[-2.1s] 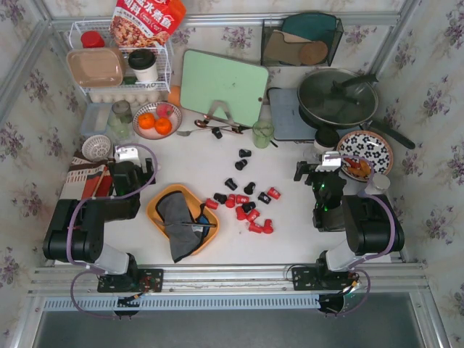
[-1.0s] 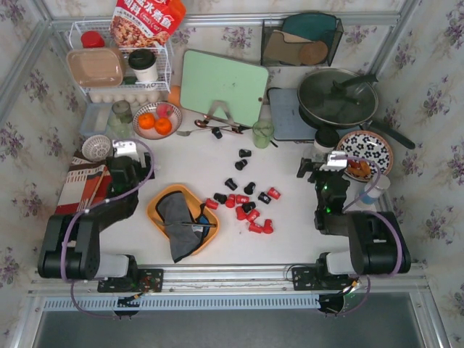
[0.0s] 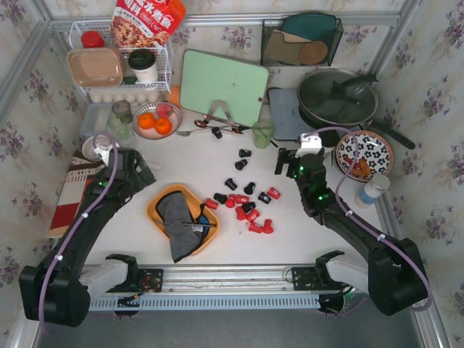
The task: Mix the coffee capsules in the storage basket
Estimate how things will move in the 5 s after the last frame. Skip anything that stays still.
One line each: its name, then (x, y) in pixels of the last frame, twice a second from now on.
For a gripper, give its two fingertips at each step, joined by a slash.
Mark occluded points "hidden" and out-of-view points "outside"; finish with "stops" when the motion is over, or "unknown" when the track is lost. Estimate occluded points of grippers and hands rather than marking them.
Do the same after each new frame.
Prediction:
orange storage basket: (183, 219) (183, 219) (185, 218) (188, 216) (191, 214) stops
grey oven mitt: (182, 223) (182, 223) (184, 222) (188, 221) stops
dark-handled metal fork: (191, 224) (191, 224) (192, 223) (195, 220) (199, 217) (199, 217) (199, 217) (198, 217) (195, 216) (187, 206) (182, 197)
robot's left gripper: (128, 191)/(150, 178) (144, 199)/(163, 195) (148, 204)/(164, 201) (150, 212)/(164, 209) (156, 212)/(159, 212) (157, 211)/(158, 210) (154, 212)/(159, 211) (151, 208)/(161, 205) (148, 206)/(159, 204) (146, 205)/(157, 202) (144, 201)/(155, 198)
robot's right gripper: (279, 157)/(304, 156) (263, 171)/(287, 164) (262, 173)/(285, 166) (263, 174)/(286, 167) (262, 175)/(285, 167) (260, 175)/(283, 167) (215, 198)/(222, 186) (210, 217)/(211, 211) (208, 222)/(210, 214) (207, 222)/(208, 219) (203, 203)/(203, 203)

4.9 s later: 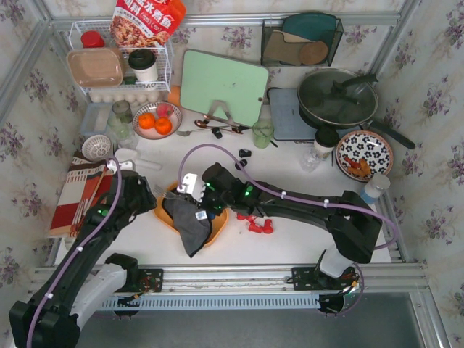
dark-handled metal fork: (181, 199) (187, 190) (185, 187) (183, 184) (179, 177) (179, 178) (171, 170) (143, 172) (119, 188) (119, 199) (119, 206)
robot's left gripper: (144, 202)/(155, 199) (147, 196)/(158, 193) (162, 188)/(171, 186) (167, 191)/(175, 189) (183, 187)/(189, 186) (186, 184)/(189, 183) (182, 173)/(183, 173) (137, 171)/(137, 171) (117, 188)/(117, 188) (119, 192)/(121, 192) (104, 193)/(121, 191)
robot's right gripper: (202, 206)/(202, 206) (208, 199)/(208, 199) (205, 201)/(205, 201) (201, 199)/(201, 199) (192, 195)/(192, 195) (189, 197)/(190, 197) (187, 205)/(199, 193) (204, 207)/(216, 192) (212, 214)/(223, 198) (215, 209)/(228, 194) (215, 208)/(229, 193)

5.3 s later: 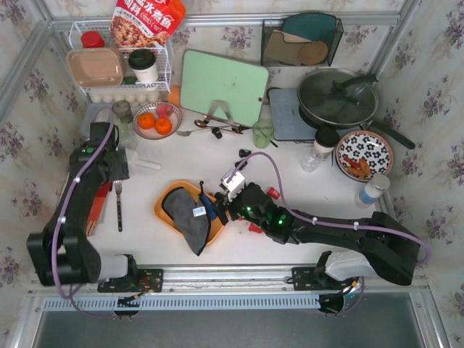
grey oven mitt: (191, 218) (191, 218) (191, 219) (188, 216) (214, 194) (285, 171) (321, 185) (357, 200) (366, 209) (365, 218) (365, 226)
robot's left gripper: (104, 181)/(122, 179) (120, 180)/(141, 179) (121, 181)/(143, 180) (124, 179)/(145, 179) (124, 179)/(145, 179) (124, 179)/(145, 179) (126, 180)/(147, 180) stops
robot's right gripper: (212, 207)/(227, 192) (191, 211)/(209, 200) (186, 225)/(203, 216) (185, 212)/(185, 212) (200, 161)/(200, 161) (331, 139)/(331, 139) (375, 159)/(375, 159) (396, 178)/(396, 178) (387, 197)/(387, 198) (380, 182)/(392, 203) (381, 159)/(402, 186)

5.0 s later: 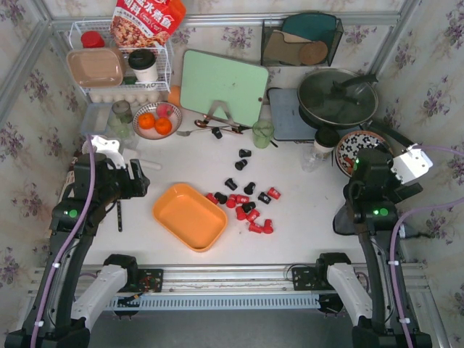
orange storage basket: (190, 217) (190, 217) (190, 217) (190, 217) (190, 217) (190, 217) (191, 212) (188, 179) (184, 159) (182, 157) (183, 162)
robot's left gripper: (129, 181)/(149, 180) (129, 181)/(149, 180) (128, 181)/(149, 180) (129, 188)/(155, 183) (149, 227)/(168, 218) (165, 233)/(178, 226) (167, 226)/(167, 226) (158, 165)/(158, 165) (168, 133)/(168, 133) (176, 138)/(176, 138) (169, 133)/(181, 142)
robot's right gripper: (381, 160)/(402, 186) (361, 157)/(386, 177) (315, 155)/(341, 162) (253, 178)/(276, 167) (250, 193)/(270, 182) (252, 189)/(274, 181) (252, 189)/(273, 181) (251, 191)/(272, 182) (251, 192)/(271, 183) stops

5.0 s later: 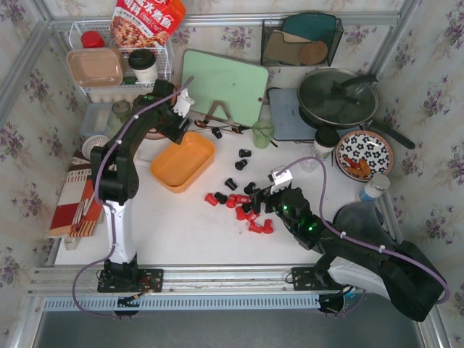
black coffee capsule: (217, 133) (217, 133) (217, 133) (217, 133) (217, 133) (217, 133) (217, 133) (218, 135) (216, 139) (198, 159) (200, 160)
robot's left gripper: (169, 134)/(181, 142) (156, 132)/(176, 138) (141, 170)/(162, 171) (146, 173)/(169, 175) (146, 173)/(169, 176) (148, 173)/(170, 176) (149, 174)/(171, 176) (150, 173)/(172, 175) (148, 173)/(170, 174) stops
robot's right gripper: (250, 195)/(270, 186) (250, 194)/(271, 186) (244, 179)/(266, 172) (230, 161)/(251, 157) (220, 132)/(235, 129) (212, 134)/(225, 130) (212, 136)/(223, 132) (217, 136)/(219, 136) (210, 132)/(215, 129) (194, 154)/(199, 151) (193, 151)/(210, 141)

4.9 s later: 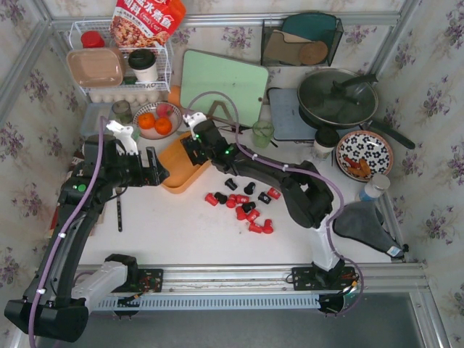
robot's left gripper: (147, 172)/(169, 173) (146, 173)/(169, 172) (163, 182)/(187, 186) (159, 189)/(186, 193) (179, 199)/(200, 202) (200, 200)/(217, 202) (202, 200)/(219, 203) (203, 200)/(218, 203) (208, 197)/(215, 199) (198, 192)/(216, 195) (205, 208)/(220, 208)
robot's right gripper: (191, 153)/(208, 143) (223, 150)/(248, 138) (264, 166)/(292, 157) (276, 176)/(305, 169) (284, 183)/(313, 177) stops

